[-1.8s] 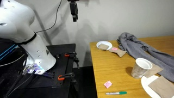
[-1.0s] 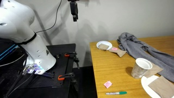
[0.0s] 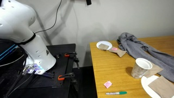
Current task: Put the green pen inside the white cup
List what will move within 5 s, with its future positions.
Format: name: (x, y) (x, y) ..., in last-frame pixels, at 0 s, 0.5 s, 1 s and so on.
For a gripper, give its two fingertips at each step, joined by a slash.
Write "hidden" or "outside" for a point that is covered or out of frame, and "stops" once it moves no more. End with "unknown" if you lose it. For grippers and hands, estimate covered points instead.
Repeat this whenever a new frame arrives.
gripper: (91, 4)/(90, 4) (93, 12)/(93, 9) (94, 31)/(95, 24) (97, 48)/(98, 38) (97, 64)/(97, 52) (100, 75)/(99, 62) (99, 83)/(98, 68) (99, 83)/(98, 69) (107, 86)/(104, 71) (113, 89)/(109, 75) (115, 92)/(111, 78)

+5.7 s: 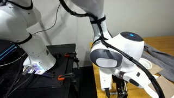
green-capped marker pen: (116, 93) (116, 93) (116, 93) (116, 93) (116, 93) (117, 93) (120, 90) (123, 83) (124, 74) (125, 64) (124, 53)
gripper: outside/(115, 83) outside/(116, 85) outside/(118, 86) outside/(118, 87) outside/(119, 91) (121, 96)/(120, 93) (125, 93)/(124, 91) (127, 85)/(126, 83) (128, 76)/(126, 74) (131, 64)/(129, 63) (133, 50)/(131, 49)

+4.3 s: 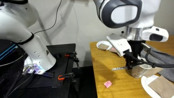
green-capped marker pen: (125, 68) (124, 56) (124, 45) (121, 38) (119, 34) (119, 34) (121, 36) (124, 39) (126, 40) (131, 40) (134, 40)
gripper: (130, 69)/(128, 67) (133, 55)/(131, 53) (130, 45)/(128, 44) (126, 38)/(124, 37) (123, 34)/(122, 33) (123, 34)/(122, 34) (126, 36)/(125, 35) (127, 39)/(127, 39) (130, 41)/(130, 41) (133, 40)/(134, 40) (136, 40)/(138, 40)

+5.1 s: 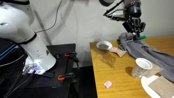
green-capped marker pen: (135, 40) (141, 40) (146, 41) (149, 44) (152, 46) (152, 49) (152, 52) (153, 53) (152, 55) (150, 58) (147, 60)
gripper: (136, 40)/(138, 40) (140, 41)/(143, 40) (150, 39)/(153, 39) (154, 40)/(156, 40) (153, 45)/(155, 45) (154, 50)/(155, 50) (154, 52)/(155, 51) (155, 53)/(157, 52) (154, 55)/(156, 54) (155, 52)/(156, 51) (148, 58)/(150, 57)

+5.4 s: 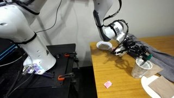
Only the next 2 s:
green-capped marker pen: (145, 62) (143, 67) (142, 71) stops
gripper: (146, 61)/(149, 59) (142, 62)/(150, 58) (141, 60)/(151, 56) (146, 55)/(157, 51) (151, 43)/(163, 40)

